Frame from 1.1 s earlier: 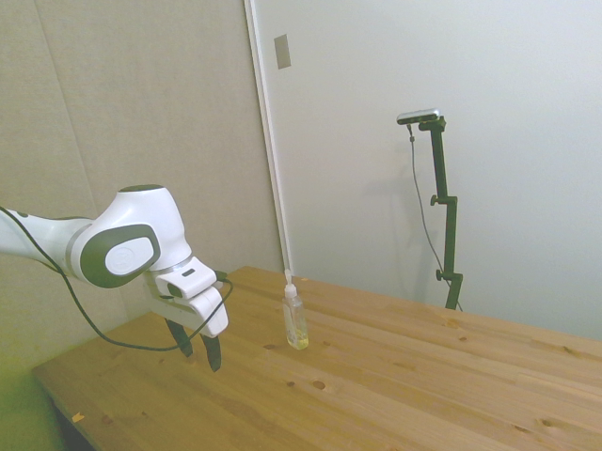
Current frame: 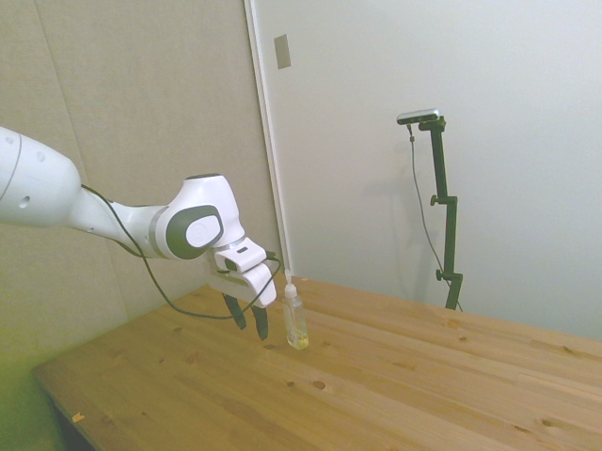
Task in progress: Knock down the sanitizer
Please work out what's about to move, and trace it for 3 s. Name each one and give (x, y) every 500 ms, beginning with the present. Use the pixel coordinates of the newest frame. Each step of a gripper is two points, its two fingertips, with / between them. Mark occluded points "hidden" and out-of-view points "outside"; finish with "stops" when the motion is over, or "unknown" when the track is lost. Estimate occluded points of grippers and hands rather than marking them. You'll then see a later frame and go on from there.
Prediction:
clear sanitizer pump bottle: (294, 317) (294, 317) (294, 317) (316, 319) (322, 319) stops
gripper: (265, 333)/(245, 323) (273, 332)/(262, 326) (279, 322)/(277, 320) (297, 311)/(297, 311) (316, 299)/(316, 299) (320, 306)/(319, 306) (312, 298)/(303, 294)

